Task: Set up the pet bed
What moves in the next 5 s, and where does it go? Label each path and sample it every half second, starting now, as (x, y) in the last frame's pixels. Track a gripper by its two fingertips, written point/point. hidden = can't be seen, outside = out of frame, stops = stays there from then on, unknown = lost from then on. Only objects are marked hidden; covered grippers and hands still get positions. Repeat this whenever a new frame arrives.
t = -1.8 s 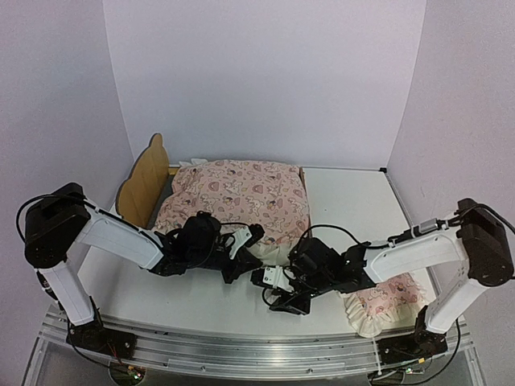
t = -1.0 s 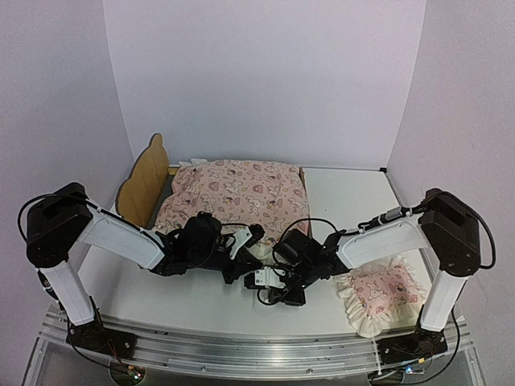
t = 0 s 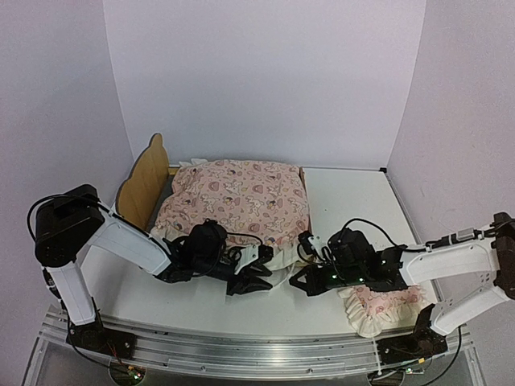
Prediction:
robot's left gripper: (270, 274)/(271, 286) (276, 275)/(277, 289) (283, 265)/(289, 276) (287, 271)/(287, 271) (284, 269)/(284, 269) (281, 272)/(281, 272) (280, 271)/(280, 271) (287, 265)/(287, 265) (292, 267)/(292, 267) (292, 263)/(292, 263) (277, 277)/(277, 277)
robot's right gripper: (291, 281)/(291, 281) (288, 275)/(288, 275) (284, 268)/(284, 268) (285, 265)/(286, 265) (296, 261)/(300, 262) (289, 269)/(297, 271) (292, 266)/(292, 266) (296, 275)/(296, 275) (297, 279)/(297, 279) (305, 265)/(310, 264) (295, 263)/(302, 262)

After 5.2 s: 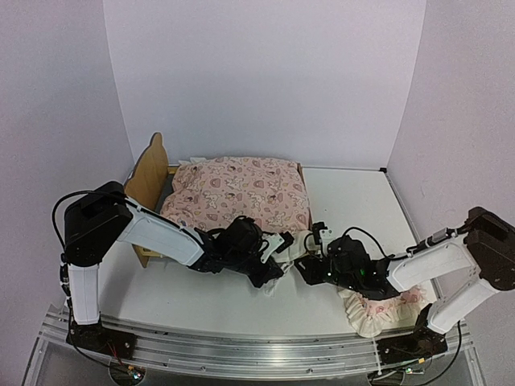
robot's left gripper: (281, 273)/(281, 273) (283, 270)/(283, 270) (288, 270)/(288, 270) (290, 272)/(290, 272) (293, 268)/(293, 268) (294, 269)/(294, 269) (294, 269)/(294, 269) (293, 268)/(293, 268) (283, 262)/(284, 279) (275, 270)/(277, 277) (266, 272)/(266, 272)
robot's right gripper: (295, 262)/(302, 261) (297, 256)/(297, 256) (294, 263)/(294, 263) (294, 267)/(296, 267) (303, 268)/(310, 268) (301, 264)/(308, 264) (300, 261)/(303, 262) (303, 259)/(303, 259) (305, 262)/(305, 262) (305, 262)/(305, 262) (316, 249)/(316, 249)

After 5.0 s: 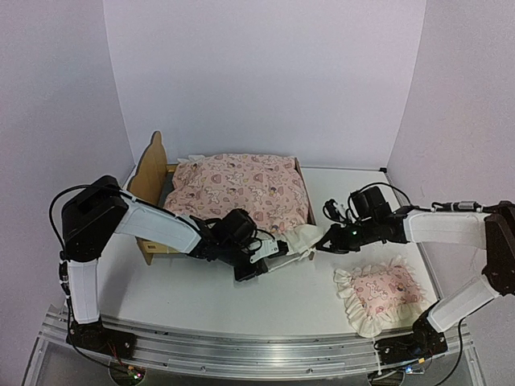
robot's left gripper: (266, 271)/(266, 271) (251, 275)/(251, 275) (250, 275)/(250, 275) (261, 280)/(261, 280) (274, 278)/(274, 288) (243, 239)/(242, 270) (182, 215)/(192, 238) (166, 226)/(168, 232) (163, 195)/(163, 195) stops
robot's right gripper: (317, 247)/(317, 247) (328, 222)/(328, 222) (334, 216)/(334, 216) (337, 238)/(337, 238) (329, 254)/(342, 261) (327, 214)/(343, 222) (304, 218)/(322, 223) (306, 228)/(322, 231) (313, 224)/(329, 227) (309, 219)/(326, 221) (262, 220)/(281, 213)

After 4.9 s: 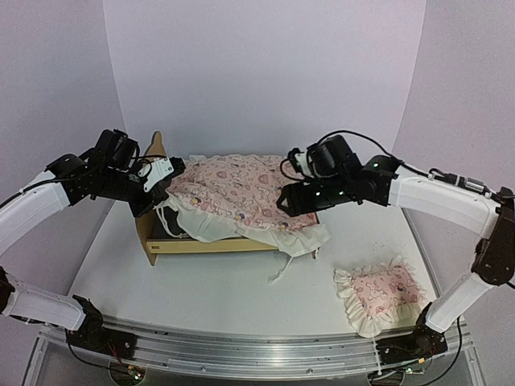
robot's left gripper: (166, 197)/(166, 197) (166, 192)/(166, 192) (164, 191)/(164, 191) (162, 203)/(162, 203) (161, 228)/(161, 228) (170, 226)/(170, 226) (189, 204)/(189, 204) (193, 203)/(193, 203) (188, 194)/(197, 210) (171, 225)/(173, 237) (181, 232)/(182, 236)
robot's right gripper: (278, 205)/(298, 201) (247, 238)/(260, 232) (260, 224)/(260, 224) (264, 222)/(266, 221) (292, 208)/(306, 207) (305, 211)/(320, 211) (201, 228)/(210, 222) (179, 223)/(186, 221) (185, 224)/(185, 224) (187, 213)/(187, 213) (190, 214)/(190, 214)

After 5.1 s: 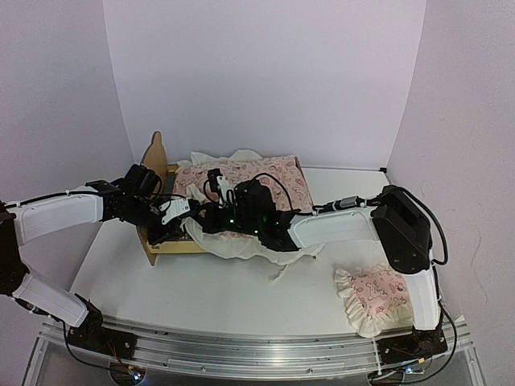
robot's left gripper: (182, 232)/(182, 235) (178, 230)/(178, 230) (175, 223)/(175, 223) (178, 241)/(178, 252) (184, 231)/(187, 239) (186, 238)/(186, 239) (183, 238)/(183, 239) (183, 235)/(186, 240) (186, 238)/(186, 239) (179, 236)/(179, 236) (170, 229)/(170, 229)

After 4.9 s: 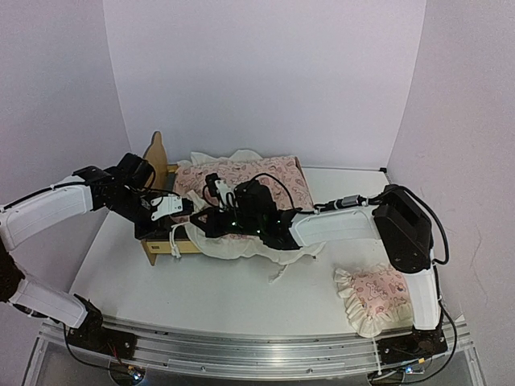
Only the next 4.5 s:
robot's left gripper: (169, 229)/(169, 229) (179, 230)/(179, 230) (178, 233)/(178, 233) (181, 232)/(181, 232) (181, 232)/(181, 232) (171, 226)/(171, 226) (167, 200)/(167, 200) (169, 217)/(169, 217) (166, 222)/(166, 222) (165, 221)/(165, 221)
robot's right gripper: (193, 219)/(194, 219) (194, 227)/(201, 223) (183, 233)/(187, 230) (186, 241)/(191, 237) (184, 241)/(187, 239) (196, 249)/(196, 249) (202, 253)/(202, 253) (203, 254)/(203, 254) (191, 251)/(200, 243) (182, 232)/(192, 220)

